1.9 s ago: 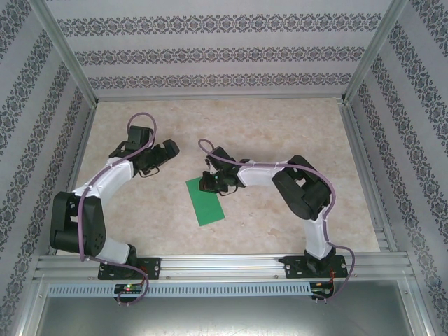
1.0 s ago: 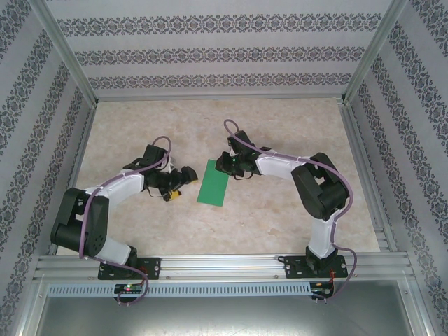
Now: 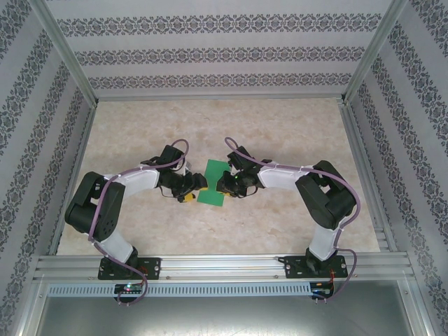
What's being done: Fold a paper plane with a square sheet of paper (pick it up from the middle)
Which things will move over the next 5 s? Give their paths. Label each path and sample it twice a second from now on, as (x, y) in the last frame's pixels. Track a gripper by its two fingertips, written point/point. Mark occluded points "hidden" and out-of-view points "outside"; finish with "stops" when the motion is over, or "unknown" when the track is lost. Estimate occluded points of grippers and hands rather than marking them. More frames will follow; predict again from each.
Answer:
robot's right gripper: (219, 191)/(222, 192) (222, 193)/(225, 194) (222, 193)/(225, 194) (221, 192)/(224, 193) (216, 177)/(219, 179) (220, 170)/(223, 172) (221, 170)/(224, 171) (221, 170)/(224, 172) (221, 170)/(223, 172) (221, 171)/(223, 172) (216, 173)/(218, 174)

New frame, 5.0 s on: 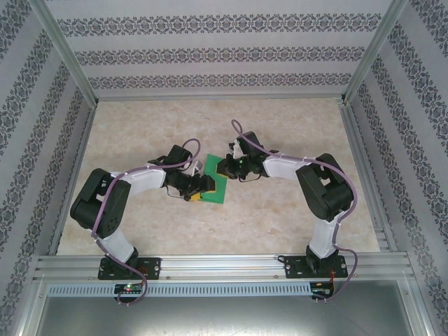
robot's left gripper: (203, 197)/(215, 191) (204, 196)/(215, 191) (204, 196)/(215, 191) (205, 195)/(214, 191) (208, 194)/(216, 190) (212, 192)/(220, 187) (213, 190)/(219, 187) stops
robot's right gripper: (216, 172)/(218, 173) (215, 189)/(216, 189) (215, 190)/(216, 190) (220, 193)/(220, 193) (221, 196)/(221, 196) (221, 196)/(221, 196) (224, 187)/(227, 189) (219, 180)/(223, 182) (217, 180)/(220, 182) (219, 182)/(219, 182) (222, 181)/(222, 181)

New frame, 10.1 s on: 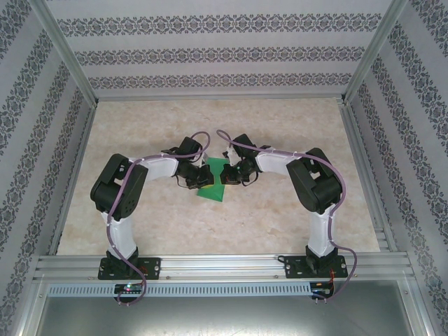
robot's left gripper: (212, 185)/(213, 185) (202, 179)/(204, 179) (200, 172)/(202, 172) (209, 183)/(209, 183) stops
robot's right gripper: (223, 183)/(223, 183) (224, 184)/(224, 184) (224, 183)/(224, 183) (223, 183)/(223, 183) (226, 180)/(226, 180) (215, 191)/(215, 191) (211, 188)/(211, 188) (213, 189)/(213, 189) (215, 192)/(215, 192) (224, 202)/(224, 202) (216, 193)/(216, 193)

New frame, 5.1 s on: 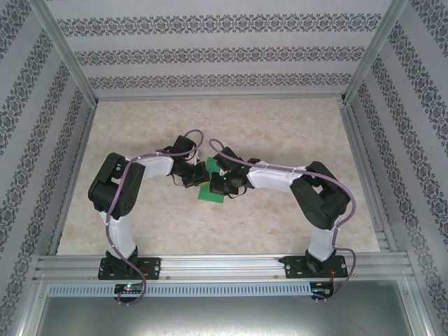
green folded paper: (214, 180) (214, 180) (215, 179) (215, 179) (215, 179) (215, 179) (204, 172) (198, 169) (199, 172) (201, 176) (201, 176)
robot's left gripper: (208, 183)/(209, 182) (208, 183)/(209, 182) (208, 183)/(209, 182) (209, 182)/(209, 182) (210, 182)/(210, 182) (214, 184)/(215, 184) (208, 183)/(209, 183) (193, 172)/(194, 171) (199, 181)/(200, 181) (197, 180)/(198, 180) (181, 175)/(185, 173)
robot's right gripper: (213, 191)/(213, 191) (213, 191)/(213, 191) (221, 200)/(221, 200) (224, 197)/(224, 197) (218, 196)/(218, 196) (218, 196)/(218, 196) (218, 196)/(218, 196) (218, 196)/(218, 196) (205, 183)/(205, 183) (211, 188)/(211, 188) (210, 188)/(210, 188)

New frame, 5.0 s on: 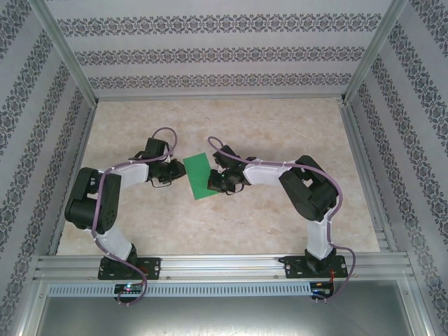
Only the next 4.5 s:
green folded paper: (201, 176) (201, 176) (201, 176) (201, 176) (200, 175) (199, 174) (199, 173) (199, 172) (197, 167) (189, 146)
robot's left gripper: (181, 174)/(185, 173) (159, 167)/(179, 159) (154, 171)/(175, 161) (159, 172)/(179, 162) (174, 179)/(190, 168) (187, 181)/(199, 170) (195, 176)/(202, 170) (200, 167)/(202, 165) (199, 166)/(200, 165) (188, 142)/(190, 142)
robot's right gripper: (210, 188)/(210, 188) (206, 167)/(217, 169) (204, 173)/(213, 172) (204, 176)/(209, 176) (209, 174)/(209, 174) (208, 166)/(208, 166) (207, 166)/(207, 166) (208, 165)/(213, 167) (232, 145)/(246, 150) (257, 148)/(278, 157)

